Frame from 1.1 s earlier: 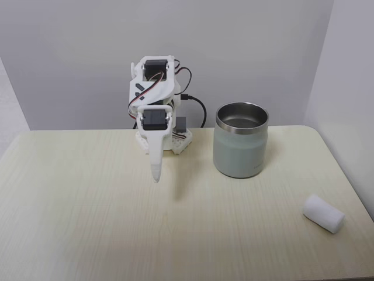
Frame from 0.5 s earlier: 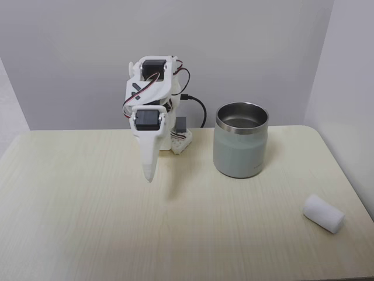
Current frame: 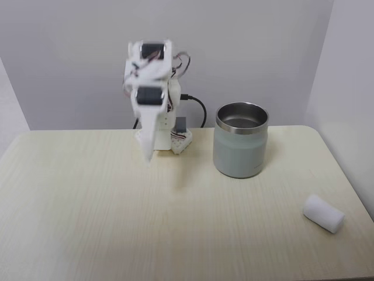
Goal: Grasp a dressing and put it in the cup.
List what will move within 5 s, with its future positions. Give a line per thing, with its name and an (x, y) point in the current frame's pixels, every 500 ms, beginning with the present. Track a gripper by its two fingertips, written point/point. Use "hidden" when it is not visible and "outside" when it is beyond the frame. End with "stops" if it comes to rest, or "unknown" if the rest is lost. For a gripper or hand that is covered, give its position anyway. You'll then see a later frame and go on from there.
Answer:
white gauze roll: (324, 214) (324, 214) (324, 214) (324, 214) (324, 215) (324, 183) (311, 125) (269, 110) (236, 98) hidden hidden
white robot gripper: (148, 157)/(148, 161) (189, 156)/(211, 154) (266, 193)/(312, 185) (307, 215)/(348, 196) (307, 220)/(336, 206) (309, 185)/(327, 177) (297, 130)/(315, 120) (256, 116)/(273, 106) (225, 104)/(241, 93) (227, 98)/(249, 82) (229, 92)/(258, 71)

